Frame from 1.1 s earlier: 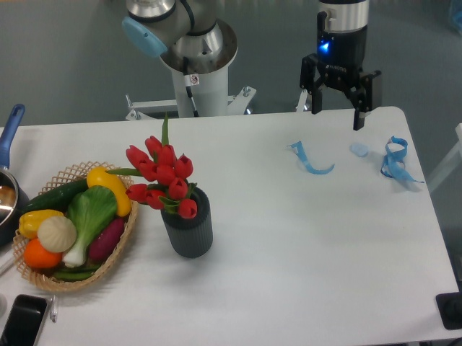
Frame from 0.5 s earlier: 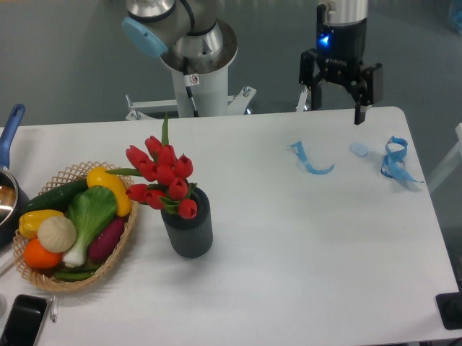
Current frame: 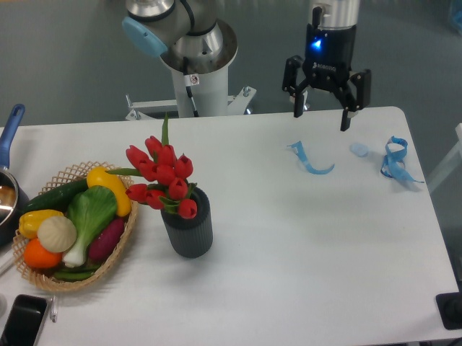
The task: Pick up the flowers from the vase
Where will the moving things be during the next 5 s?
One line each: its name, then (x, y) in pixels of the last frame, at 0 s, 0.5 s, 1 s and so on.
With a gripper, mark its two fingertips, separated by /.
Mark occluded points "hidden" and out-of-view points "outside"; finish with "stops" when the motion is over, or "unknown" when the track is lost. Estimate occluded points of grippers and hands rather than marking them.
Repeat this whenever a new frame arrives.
red tulip bouquet: (163, 180) (163, 180) (163, 180) (163, 180) (163, 180) (163, 180) (163, 180) (162, 181) (159, 182) (160, 180) (171, 166)
gripper: (341, 128)/(297, 116) (294, 147)/(250, 130) (254, 165)/(216, 143) (245, 181)/(212, 155) (220, 195)/(190, 166) (208, 201)/(179, 170) (201, 204)/(173, 173) (190, 210)/(164, 178) (181, 207)/(165, 187) (180, 204)/(166, 187) (189, 192)/(171, 176)

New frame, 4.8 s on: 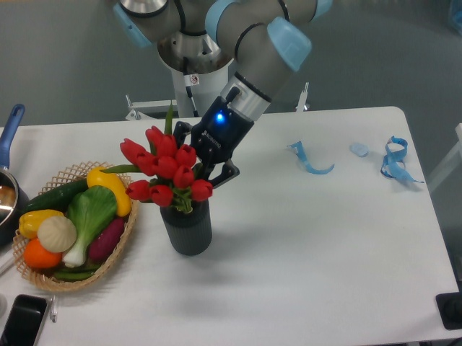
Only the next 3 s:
red tulip bouquet: (167, 172) (179, 154) (183, 141) (192, 131) (212, 120) (280, 140) (334, 155)
gripper: (186, 196)/(169, 180) (194, 181)/(174, 164) (194, 171)/(172, 154) (200, 164)/(178, 145) (217, 153)/(192, 135) (266, 164)/(239, 147) (350, 186)/(321, 173)

